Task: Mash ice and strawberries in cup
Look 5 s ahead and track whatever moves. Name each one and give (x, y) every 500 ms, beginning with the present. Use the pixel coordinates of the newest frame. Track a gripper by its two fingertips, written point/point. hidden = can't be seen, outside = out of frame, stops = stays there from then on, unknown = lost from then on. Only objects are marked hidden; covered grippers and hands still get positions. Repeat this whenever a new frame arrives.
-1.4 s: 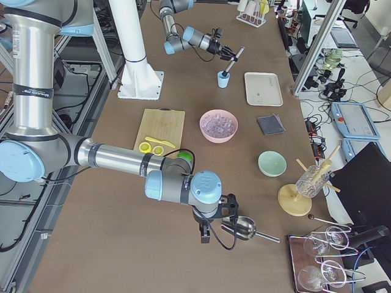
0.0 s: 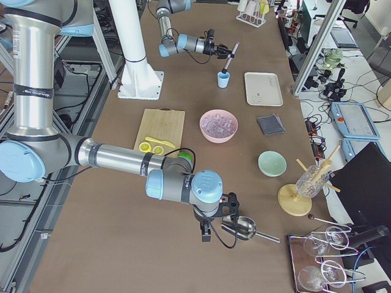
metal muddler with black tip: (230, 59) (230, 56) (229, 52) (229, 53) (229, 59) (230, 60) (234, 52) (236, 44) (227, 37) (219, 29) (212, 31)
robot's left gripper: (233, 54)/(233, 56) (229, 58)/(229, 61) (230, 49)/(230, 51) (231, 48)/(230, 51) (230, 55)/(230, 58) (230, 59)/(230, 62) (233, 53)/(232, 56) (240, 42)/(240, 44) (232, 36)/(231, 38) (220, 29)/(219, 30) (213, 26)/(212, 29)

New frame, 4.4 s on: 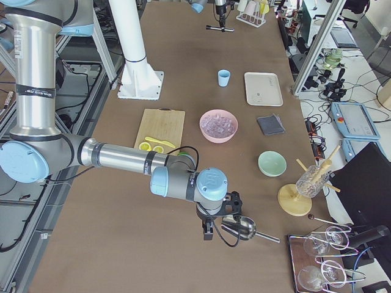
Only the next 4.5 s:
metal muddler with black tip: (220, 29) (214, 31) stops
robot's left gripper: (223, 30)/(222, 31) (213, 26)/(213, 28) (217, 23)/(216, 28) (228, 6)/(226, 10) outside outside outside outside stops

